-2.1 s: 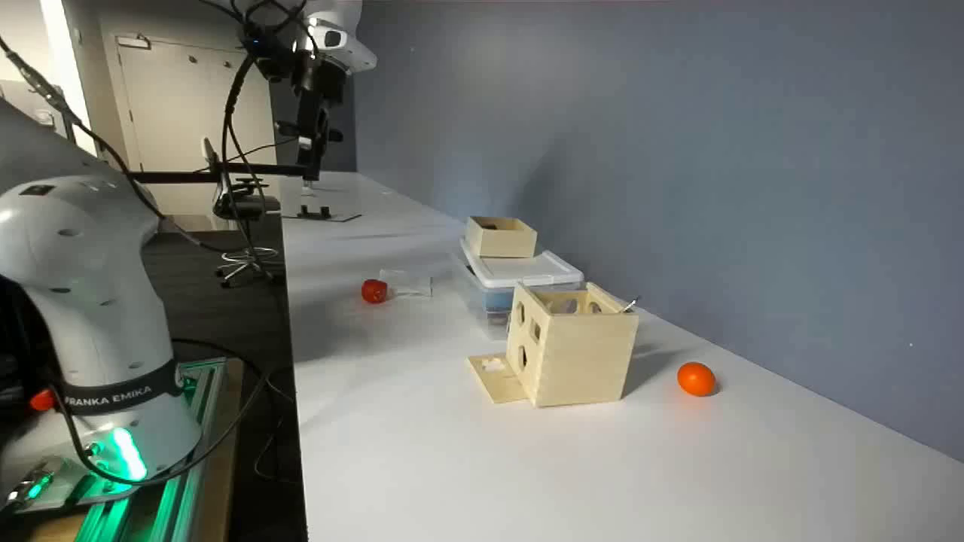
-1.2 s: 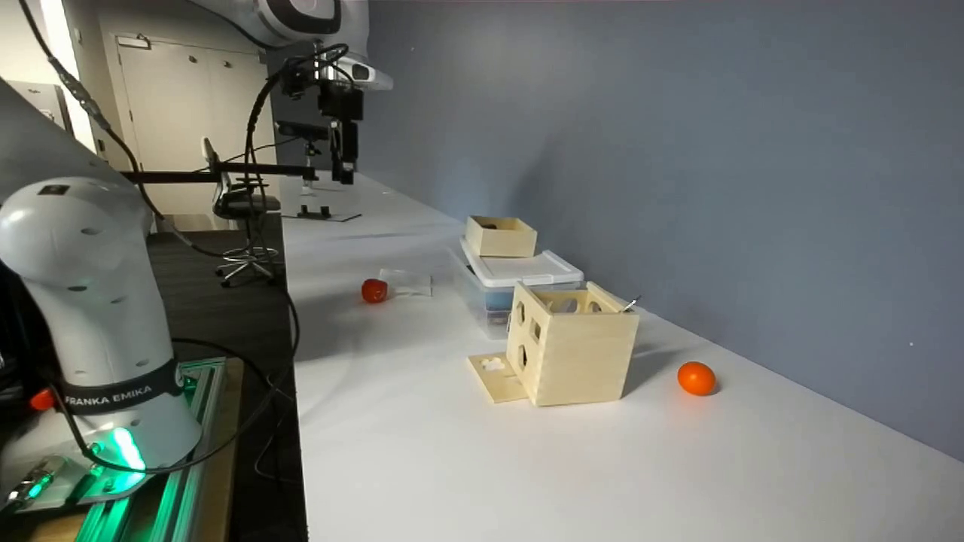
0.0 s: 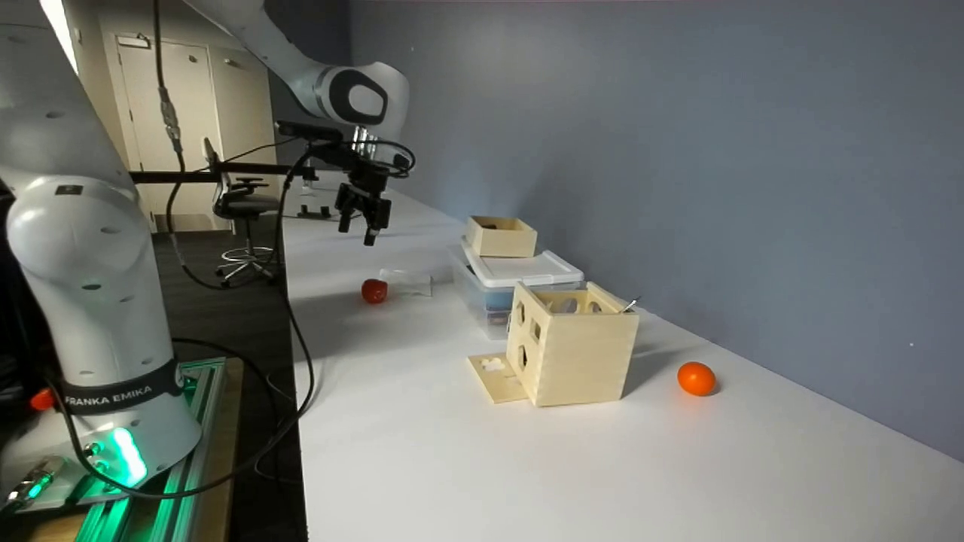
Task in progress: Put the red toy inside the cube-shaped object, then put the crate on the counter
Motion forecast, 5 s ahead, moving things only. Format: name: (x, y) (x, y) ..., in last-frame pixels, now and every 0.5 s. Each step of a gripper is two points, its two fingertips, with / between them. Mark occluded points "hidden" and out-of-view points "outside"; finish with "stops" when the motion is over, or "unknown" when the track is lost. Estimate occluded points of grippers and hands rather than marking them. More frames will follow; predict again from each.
red toy tomato: (374, 291) (374, 291) (374, 291) (374, 291) (375, 291) (379, 289) (411, 273) (439, 262) (483, 251) (551, 237) (593, 253)
gripper: (368, 245)/(345, 233) (377, 275)/(354, 260) (383, 278)/(363, 265) (387, 285)/(367, 274) (381, 294)/(365, 285) (379, 291)/(372, 287) (415, 274)/(411, 269) (426, 267)/(424, 262) (475, 255)/(476, 249) (546, 236)/(550, 229) (589, 258)/(595, 252)

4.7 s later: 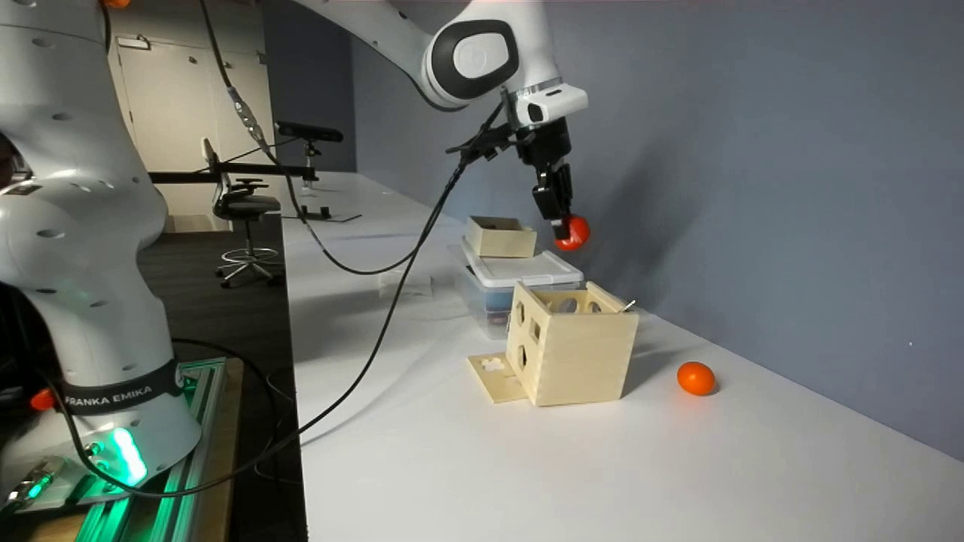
red toy tomato: (571, 233) (603, 263) (577, 270) (557, 310) (550, 334) stops
small wooden crate: (500, 236) (500, 236) (500, 236) (500, 236) (500, 236) (500, 236) (500, 236) (500, 236) (500, 235) (500, 234) (477, 218)
gripper: (564, 238)/(568, 230) (596, 266)/(604, 261) (567, 273)/(576, 270) (547, 273)/(571, 268) (510, 237)/(528, 229) (479, 213)/(482, 203) (476, 210)/(468, 199) (494, 229)/(485, 217) (504, 237)/(499, 230) (505, 235)/(504, 234) (490, 220)/(489, 219)

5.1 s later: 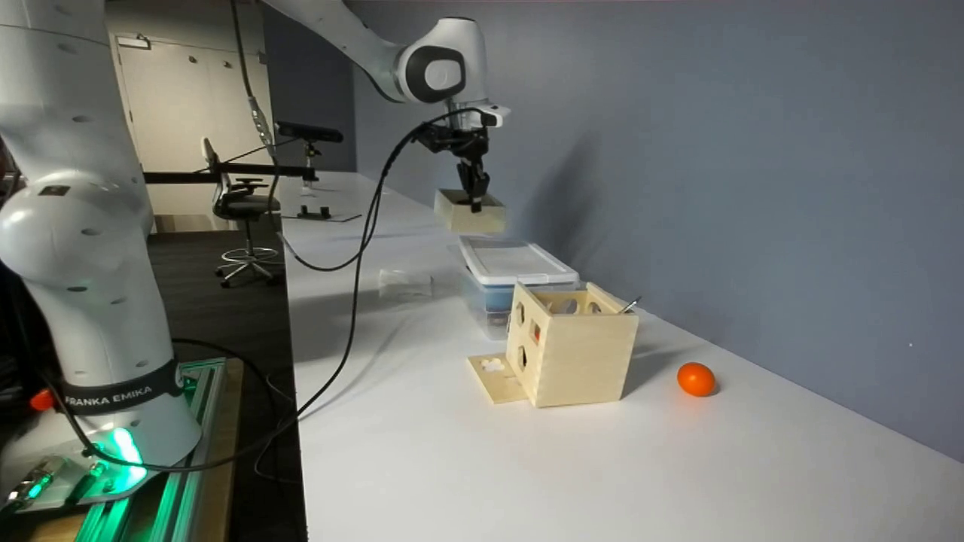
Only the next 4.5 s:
small wooden crate: (470, 212) (433, 215) (425, 253) (413, 268) (408, 276) (411, 281) (413, 288) (411, 295) (404, 308) (402, 319)
gripper: (478, 212)/(477, 211) (440, 212)/(439, 211) (424, 247)/(424, 246) (408, 268)/(408, 267) (404, 274)/(404, 273) (412, 279)/(412, 278) (410, 290)/(410, 289) (410, 293)/(409, 292) (402, 300)/(400, 297) (405, 289)/(400, 280)

